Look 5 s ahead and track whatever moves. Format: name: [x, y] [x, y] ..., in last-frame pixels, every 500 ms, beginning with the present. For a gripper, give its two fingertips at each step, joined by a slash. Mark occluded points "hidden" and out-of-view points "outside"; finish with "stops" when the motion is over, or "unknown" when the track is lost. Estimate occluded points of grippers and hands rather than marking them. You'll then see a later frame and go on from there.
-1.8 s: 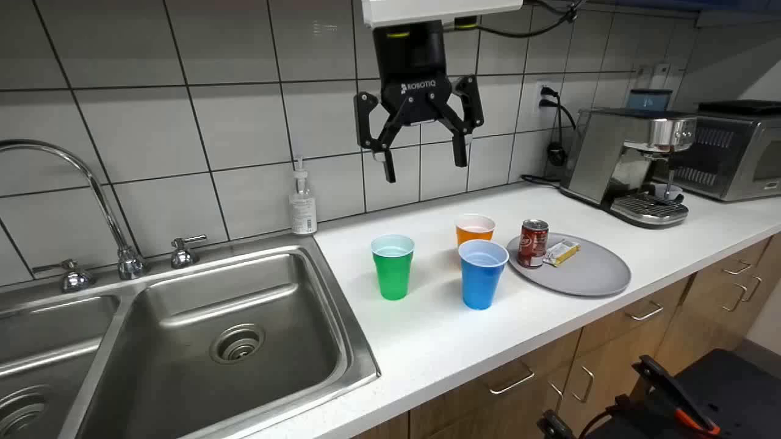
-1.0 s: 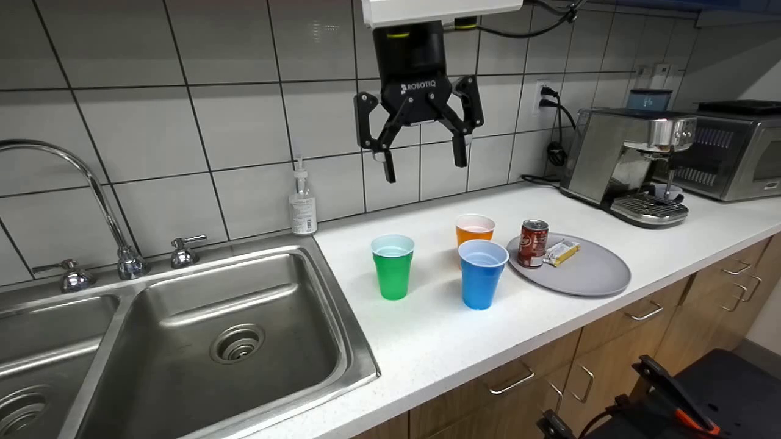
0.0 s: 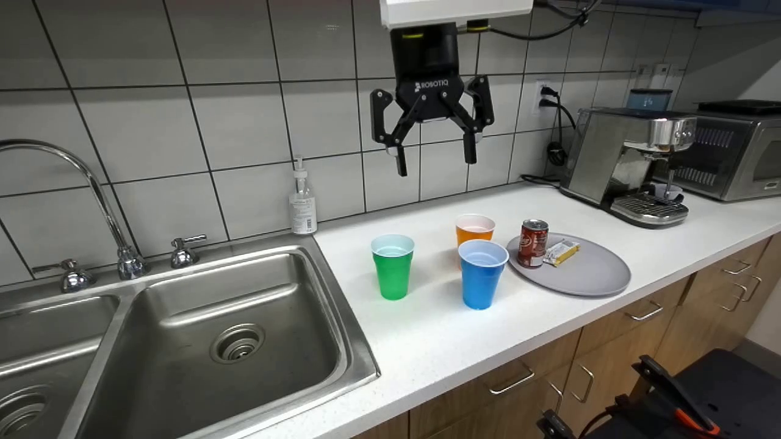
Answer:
gripper: [468, 162]/[407, 174] [485, 163]/[428, 169] [501, 168]/[447, 171] [516, 166]/[464, 166] [536, 160]/[486, 160] [547, 165]/[500, 165] [554, 174]/[510, 170] [550, 188]/[509, 182] [551, 207]/[511, 199] [551, 221]/[513, 211] [556, 224]/[518, 214]

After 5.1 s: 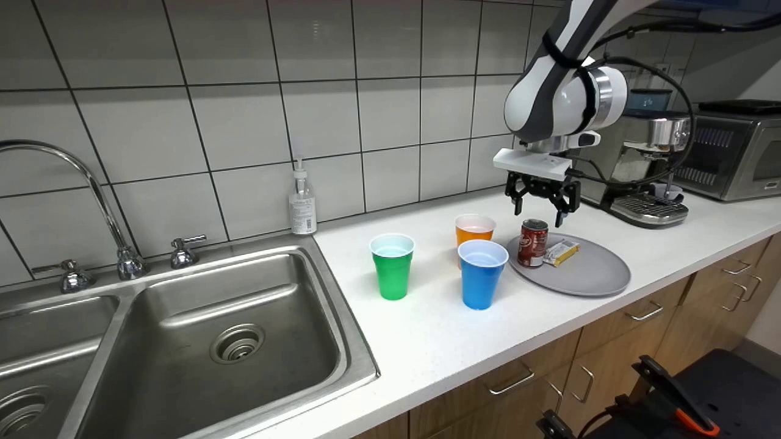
red soda can: [532, 244] [532, 244] [532, 244] [532, 244] [532, 244] [532, 244] [536, 244] [540, 245] [542, 243] [537, 233] [528, 219]
gripper: [557, 225]/[519, 215] [562, 234]/[523, 224] [560, 239]/[522, 230] [560, 239]/[522, 230] [560, 239]/[522, 229] [561, 240]/[522, 231] [559, 241]/[523, 232] [556, 240]/[531, 233] [559, 239]/[534, 232] [553, 228]/[529, 220] [545, 214]/[522, 206]

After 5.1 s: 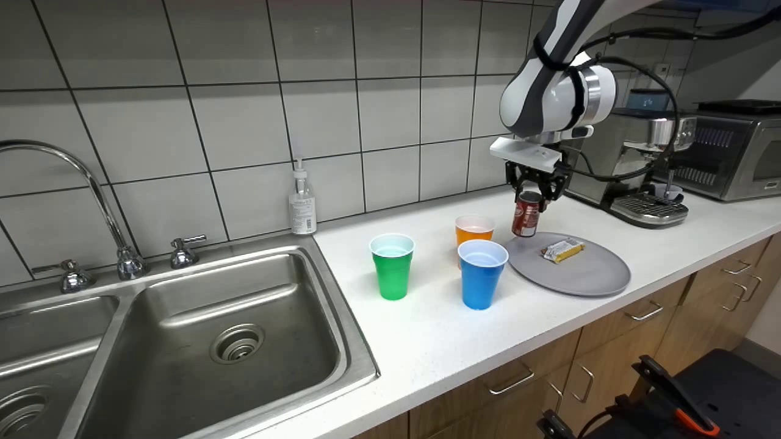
red soda can: [526, 215] [514, 209] [504, 210] [501, 212] stops
gripper: [542, 210]/[519, 203] [529, 204]/[507, 197] [518, 205]/[497, 199] [511, 210]/[492, 203] [511, 211]/[491, 205] [515, 208]/[487, 199] [517, 205]/[488, 197] [517, 205]/[488, 197] [517, 205]/[488, 197] [516, 203]/[487, 194] [521, 193]/[490, 186]

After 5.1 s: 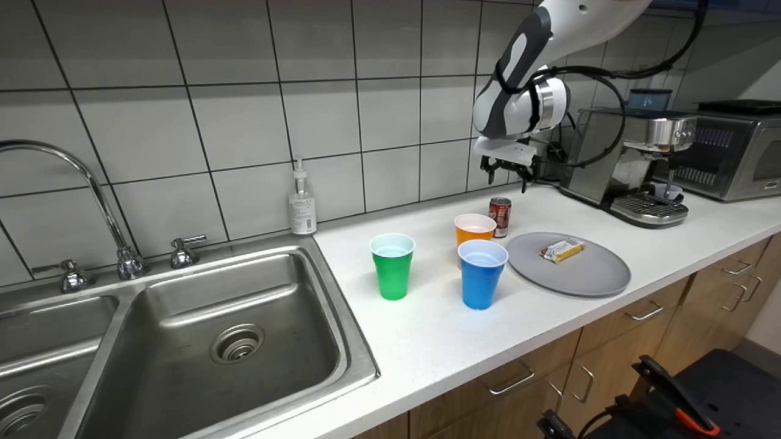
gripper: [523, 191]/[492, 184] [538, 186]/[504, 182] [555, 189]/[519, 184] [570, 199]/[532, 193] [579, 211]/[541, 204] [581, 221]/[542, 214] [579, 234]/[541, 224] [575, 240]/[539, 229] [573, 244]/[539, 232] [577, 249]/[543, 237] [578, 253]/[544, 241]

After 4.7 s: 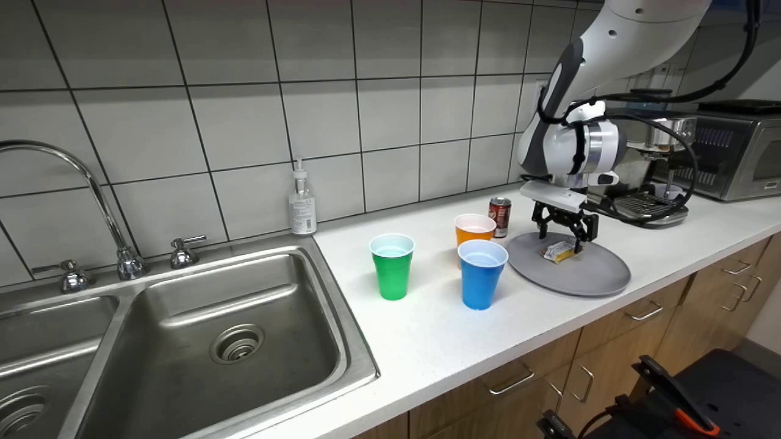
yellow and white snack bar: [561, 250] [561, 250] [559, 248] [557, 243] [554, 232] [553, 219] [554, 212] [552, 215] [549, 220] [548, 224] [548, 227]
gripper: [578, 252]/[544, 240] [577, 252]/[544, 240] [569, 251]/[550, 245] [566, 250]/[551, 244] [563, 236]/[548, 231] [562, 224]/[548, 218] [562, 216]/[549, 210] [560, 216]/[549, 210] [555, 223]/[545, 217] [554, 226]/[542, 218] [558, 218]/[537, 204]

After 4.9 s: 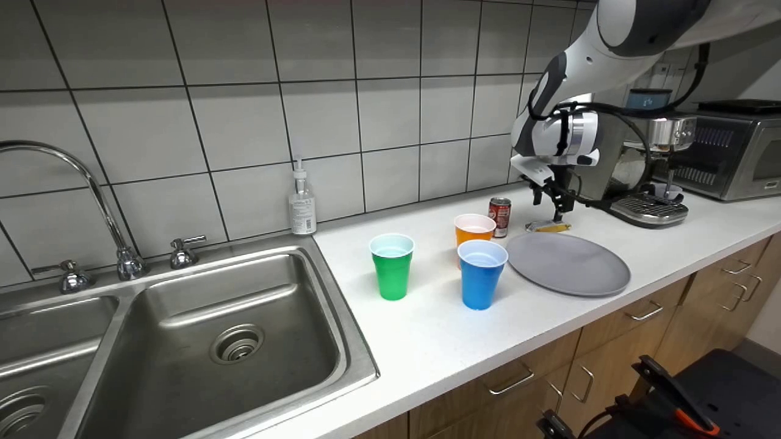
gripper: [558, 220]/[537, 206] [554, 206]/[532, 191] [543, 197]/[517, 182] [539, 197]/[512, 182] [540, 198]/[512, 183] [542, 187]/[512, 173] [547, 178]/[515, 163] [556, 183]/[520, 168] [561, 198]/[523, 185] [552, 206]/[514, 195] [538, 209]/[499, 199]

